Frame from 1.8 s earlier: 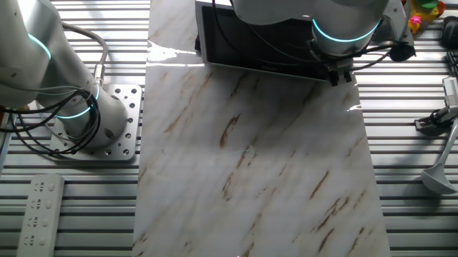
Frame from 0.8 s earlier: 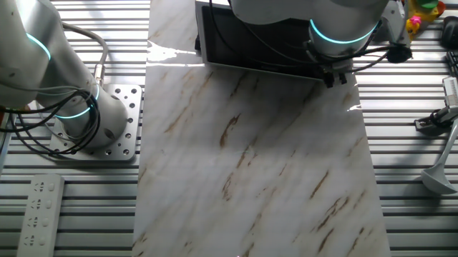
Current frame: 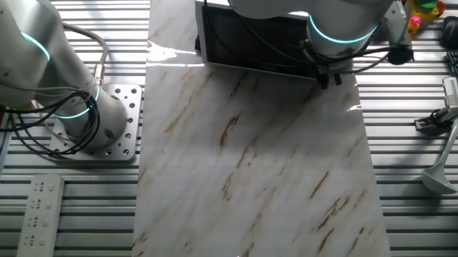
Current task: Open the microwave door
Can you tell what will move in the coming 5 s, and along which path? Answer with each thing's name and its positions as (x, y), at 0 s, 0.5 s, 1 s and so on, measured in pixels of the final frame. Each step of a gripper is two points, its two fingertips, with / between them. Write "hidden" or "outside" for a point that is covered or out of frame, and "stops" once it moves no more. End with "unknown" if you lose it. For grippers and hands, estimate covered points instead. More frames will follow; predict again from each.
gripper: (315, 68)/(317, 76) (315, 55)/(320, 71) (317, 59)/(320, 69) (316, 61)/(319, 68) (316, 62)/(320, 69) (321, 48)/(324, 56) (329, 32)/(332, 40) (329, 32)/(332, 40) (329, 32)/(332, 40) (326, 42)/(329, 50) (327, 42)/(330, 50)

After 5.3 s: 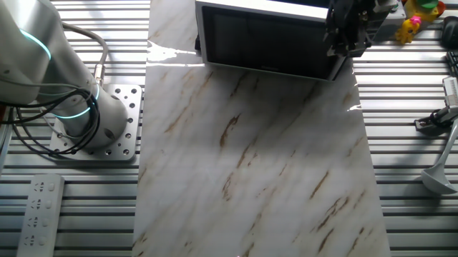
gripper: (327, 42)/(329, 50) (327, 43)/(330, 51) (327, 42)/(331, 50) (327, 27)/(329, 35) (335, 9)/(337, 17) outside/(342, 14) (340, 5)/(345, 20) (341, 12)/(346, 27) (335, 21)/(342, 35) (335, 25)/(341, 40) (336, 24)/(342, 39)

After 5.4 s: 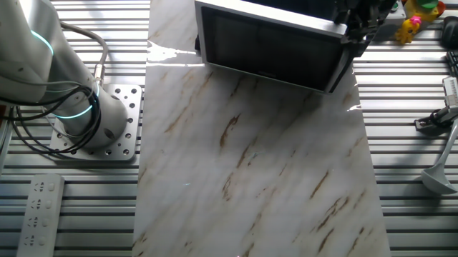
microwave door with silver frame: (275, 45) (275, 44) (276, 44) (276, 44) (276, 44) (276, 44) (274, 47) (273, 51) (270, 57) (268, 61) (267, 64)
gripper: (337, 23)/(343, 38) (341, 21)/(348, 36) (346, 17)/(353, 31) (350, 10)/(357, 25) (351, 1)/(357, 16) (352, 9)/(354, 14) (346, 24)/(346, 24) (332, 40)/(332, 40) (321, 49)/(321, 49) (316, 53)/(316, 53) (312, 55)/(312, 55)

